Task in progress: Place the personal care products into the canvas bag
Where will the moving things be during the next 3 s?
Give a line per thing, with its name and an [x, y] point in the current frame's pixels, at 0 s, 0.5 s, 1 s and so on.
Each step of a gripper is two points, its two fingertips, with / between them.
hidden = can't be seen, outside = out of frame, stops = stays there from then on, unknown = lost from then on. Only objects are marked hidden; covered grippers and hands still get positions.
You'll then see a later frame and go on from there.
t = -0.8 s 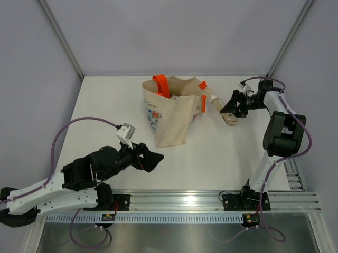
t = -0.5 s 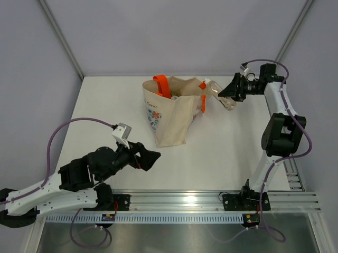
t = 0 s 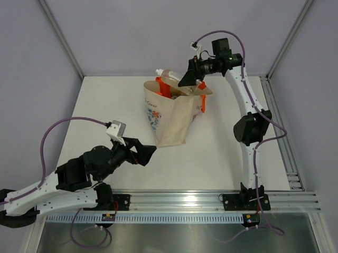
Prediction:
clear bottle with white cap: [177, 81] [180, 91] [182, 89] [184, 87] [172, 88] [176, 99] hidden
robot's left gripper: [138, 140]/[155, 146] [137, 138]/[155, 145] [133, 138]/[150, 145] [136, 139]/[153, 146] [138, 138]/[156, 145] [137, 139]/[154, 146] [130, 141]/[147, 145]
robot's right gripper: [179, 85]/[183, 81] [182, 96]/[186, 90] [185, 100]/[190, 90] [186, 95]/[192, 82] [178, 91]/[181, 75] [175, 109]/[177, 92] [188, 83]/[201, 72]

